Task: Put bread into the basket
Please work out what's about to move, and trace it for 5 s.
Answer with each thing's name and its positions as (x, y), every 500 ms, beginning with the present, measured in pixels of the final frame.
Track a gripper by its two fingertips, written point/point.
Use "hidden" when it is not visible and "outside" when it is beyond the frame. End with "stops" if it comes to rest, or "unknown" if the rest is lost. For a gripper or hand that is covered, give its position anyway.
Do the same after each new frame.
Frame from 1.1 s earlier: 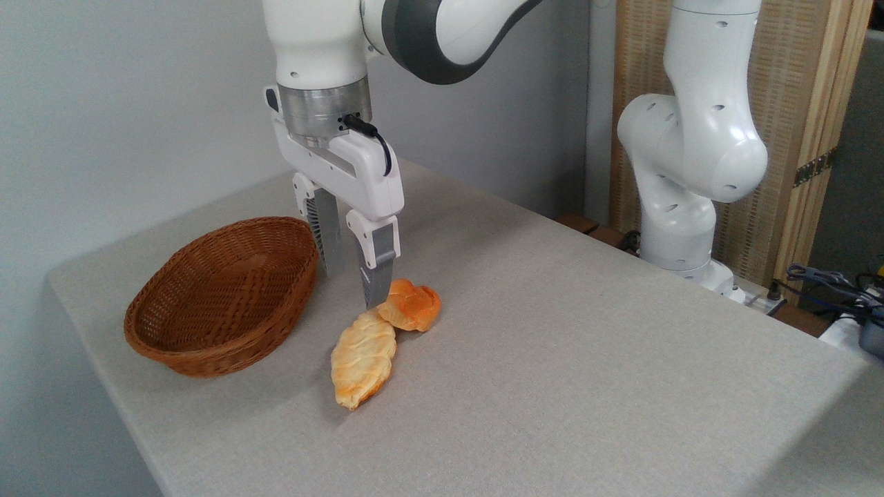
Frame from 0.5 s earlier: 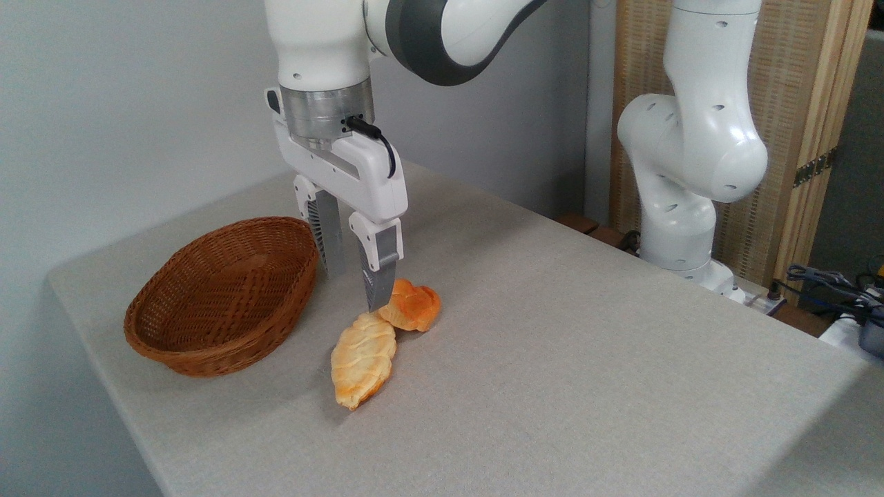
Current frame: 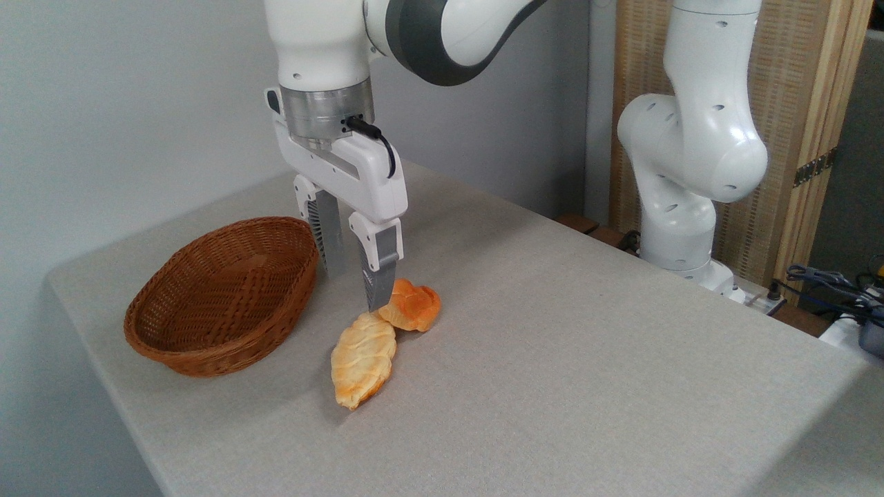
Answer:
round orange bread roll: (409, 305) (409, 305) (409, 305) (407, 301) (403, 297) (394, 295) (362, 295) (301, 302) (240, 308) (204, 313) (208, 315)
robot gripper: (334, 275)/(378, 308) (337, 276)/(380, 309) (359, 284)/(399, 315) (387, 294)/(420, 320) (387, 294)/(416, 316) (379, 289)/(403, 307) (349, 282)/(372, 300) (294, 275)/(321, 300) (239, 268)/(271, 301) (222, 264)/(258, 301) (262, 266)/(302, 300)

